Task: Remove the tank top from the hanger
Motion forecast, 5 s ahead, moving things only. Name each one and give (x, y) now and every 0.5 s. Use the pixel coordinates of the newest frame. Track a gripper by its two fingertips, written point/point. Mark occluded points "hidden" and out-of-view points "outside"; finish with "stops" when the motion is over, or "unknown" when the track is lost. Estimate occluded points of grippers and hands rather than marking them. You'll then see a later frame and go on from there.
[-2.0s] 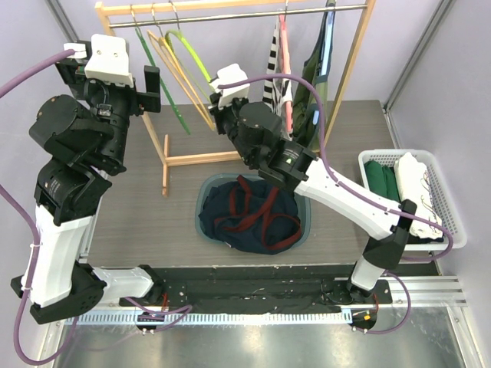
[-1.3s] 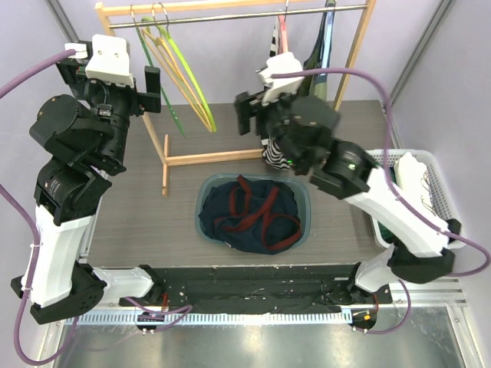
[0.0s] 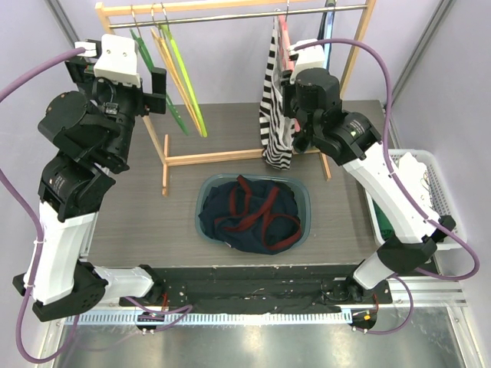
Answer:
black and white striped tank top: (277, 103) (280, 103) (282, 100) (285, 105) (288, 116) (290, 111) (296, 102) (296, 101) (293, 106) (288, 104) (283, 100)
pink hanger: (289, 69) (295, 67) (300, 64) (301, 76) (300, 86) (309, 75) (309, 64) (311, 67) (308, 70) (297, 71) (285, 72)
olive green tank top: (313, 88) (313, 88) (315, 88) (318, 90) (325, 97) (327, 97) (331, 90) (332, 89) (335, 94) (334, 96) (333, 98)
light blue hanger: (325, 60) (325, 60) (325, 60) (327, 70) (332, 84) (339, 78) (348, 67) (350, 70) (354, 75) (352, 77) (348, 78)
lime green hanger: (184, 78) (184, 79) (183, 79) (183, 82) (180, 90) (184, 81) (196, 71) (188, 74) (195, 77) stops
orange hanger: (176, 80) (175, 81) (176, 81) (176, 82) (175, 89) (178, 79) (191, 72) (183, 75) (186, 80) stops
dark green hanger: (159, 80) (161, 80) (160, 80) (158, 83) (157, 88) (160, 78) (173, 71) (165, 74) (170, 78) stops
wooden clothes rack: (239, 86) (239, 86) (239, 86) (243, 90) (246, 97) (254, 89) (260, 81) (263, 84) (266, 89) stops
robot's right gripper: (287, 93)/(295, 91) (296, 91)/(301, 90) (300, 82)/(305, 81) (298, 94)/(303, 93) (310, 114)/(314, 112) (299, 106)/(303, 105) (304, 92)/(307, 91) (305, 95)/(309, 94) (301, 108)/(304, 106) (286, 93)/(289, 92) (278, 101)/(282, 99)

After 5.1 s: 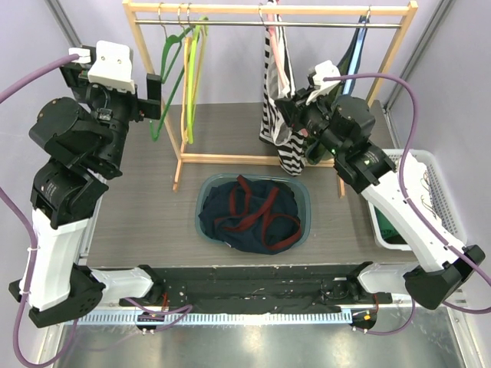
black and white striped tank top: (282, 100) (275, 98) (262, 97) (258, 103) (258, 113) (260, 117) (268, 116) (301, 110) (292, 124) (264, 159) (258, 186)
pink hanger: (283, 72) (268, 69) (262, 68) (258, 77) (260, 91) (270, 91) (289, 90) (350, 82) (334, 85) (278, 121) (266, 161)
robot's left gripper: (103, 66)/(153, 76) (102, 70)/(152, 80) (104, 71)/(153, 81) (106, 72)/(154, 83) (105, 72)/(154, 83) (107, 71)/(156, 83) (107, 71)/(156, 83) (107, 71)/(156, 83) (108, 72)/(156, 83) (130, 78)/(174, 98) (172, 107)/(199, 147)
robot's right gripper: (277, 101)/(281, 99) (263, 98)/(267, 96) (261, 97)/(265, 95) (264, 111)/(268, 109) (268, 143)/(272, 140) (290, 130)/(294, 126) (295, 143)/(299, 139) (347, 146)/(349, 141) (348, 141)/(351, 135) (305, 156)/(307, 152) (296, 194)/(297, 189)

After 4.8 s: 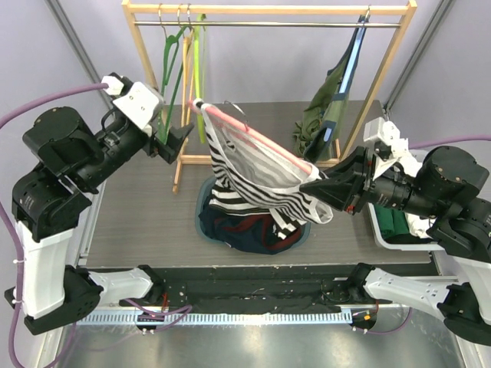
black and white striped tank top: (259, 180) (255, 196) (252, 205) (252, 206) (253, 195) (247, 179) (245, 183) (244, 185) (247, 186) (250, 186) (253, 186)
pink hanger: (269, 151) (262, 179) (256, 194) (253, 194) (250, 170) (235, 146) (231, 153) (229, 158) (229, 160) stops
robot's left gripper: (159, 91)/(193, 124) (194, 140)/(206, 185) (213, 166)/(214, 192) (212, 176)/(213, 177) (216, 157)/(216, 158) (207, 129)/(208, 130) (205, 139)/(205, 139) (202, 143)/(203, 144) (203, 144)/(204, 145) (202, 148)/(203, 149) (199, 145)/(199, 146)
robot's right gripper: (298, 184)/(299, 179) (295, 207)/(296, 202) (289, 217)/(289, 213) (289, 202)/(290, 197) (296, 177)/(316, 153) (317, 154)/(337, 143) (278, 153)/(294, 148) (283, 149)/(301, 144) (282, 143)/(283, 143) (316, 138)/(316, 138) (335, 143)/(336, 143)

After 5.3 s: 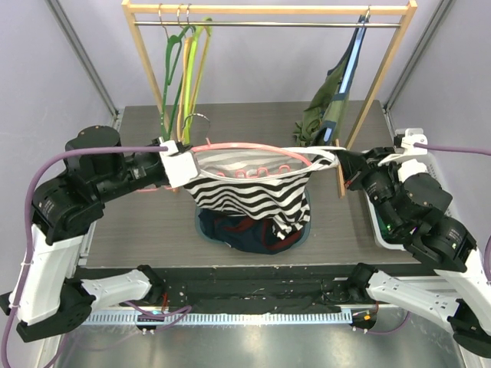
black and white striped tank top: (255, 186) (250, 186) (248, 192) (250, 205) (252, 206) (252, 206) (253, 205) (251, 199) (251, 196) stops
pink hanger: (227, 163) (229, 153) (235, 153) (244, 177) (252, 189) (257, 190) (269, 191) (290, 192) (296, 191) (300, 190) (303, 189)
robot's left gripper: (193, 149)/(193, 150) (190, 137)/(191, 138) (201, 132)/(201, 133) (229, 159)/(229, 160) (238, 162)/(237, 163) (239, 159)/(239, 160) (253, 125)/(255, 163) (216, 116)/(235, 157) (228, 143)/(242, 180) (238, 144)/(247, 161) (248, 148)/(248, 148)
robot's right gripper: (340, 150)/(341, 150) (325, 163)/(325, 163) (306, 179)/(334, 167) (304, 179)/(329, 152) (275, 193)/(289, 166) (277, 193)/(281, 184) (290, 192)/(292, 188) (312, 199)/(314, 195) (312, 192)/(314, 188) (314, 192)/(317, 189) (316, 193)/(319, 189)

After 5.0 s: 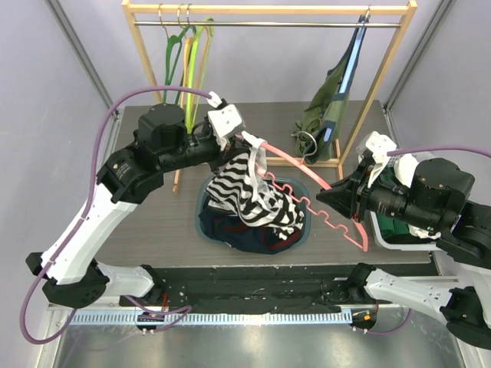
black and white striped tank top: (252, 193) (248, 187) (250, 196) (253, 209) (253, 212) stops
pink hanger: (303, 189) (325, 191) (340, 183) (334, 163) (296, 127) (266, 99) (270, 78) (268, 66) (263, 64) (256, 67) (243, 69)
robot's left gripper: (248, 146)/(248, 146) (231, 122)/(231, 122) (233, 129)/(234, 130) (235, 169)/(243, 203) (218, 122)/(233, 162) (179, 111)/(203, 154) (157, 120)/(184, 162) (153, 121)/(181, 161) stops
robot's right gripper: (316, 193)/(319, 189) (333, 198)/(336, 194) (393, 215)/(396, 211) (339, 177)/(343, 174) (305, 152)/(310, 150) (266, 100)/(271, 98) (271, 77)/(276, 76) (273, 67)/(278, 66) (270, 64)/(274, 64) (265, 70)/(269, 70) (241, 73)/(245, 72)

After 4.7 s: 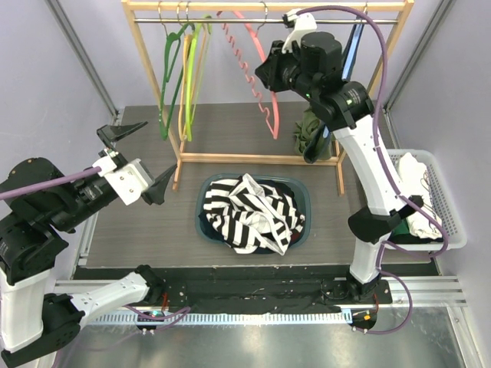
pink hanger: (251, 69) (235, 70) (225, 71) (222, 74) (234, 77) (247, 77) (240, 79) (233, 81) (227, 82) (229, 83) (227, 79)
olive green tank top: (328, 98) (328, 99) (329, 100) (329, 100) (328, 101) (327, 101) (326, 100) (325, 99) (324, 98) (321, 95) (318, 89)
light blue hanger: (344, 75) (344, 77) (342, 78) (340, 78) (339, 78) (340, 78) (343, 76) (347, 75) (348, 73) (345, 69) (340, 63)
lime green hanger: (195, 76) (201, 77) (198, 82) (195, 85) (191, 84) (192, 84) (195, 84) stops
dark green hanger: (171, 77) (172, 78) (168, 84) (165, 87) (165, 87) (166, 86) (170, 86) (173, 86) (175, 86) (173, 87) (170, 85)
robot's left gripper: (153, 122)/(180, 163) (152, 122)/(180, 162) (157, 122)/(183, 162) (160, 121)/(185, 161) (163, 120)/(188, 159) (170, 118)/(194, 157) (173, 118)/(196, 157) (174, 120)/(196, 159) (172, 121)/(195, 160) (173, 123)/(195, 162) (175, 124)/(196, 163)
robot's right gripper: (258, 73)/(262, 72) (239, 73)/(243, 72) (216, 78)/(221, 77) (212, 95)/(235, 87) (242, 84)/(272, 75) (311, 82)/(354, 79) (321, 97)/(358, 96) (345, 103)/(373, 105) (338, 107)/(356, 108) (341, 109)/(347, 109) (338, 96)/(344, 95)

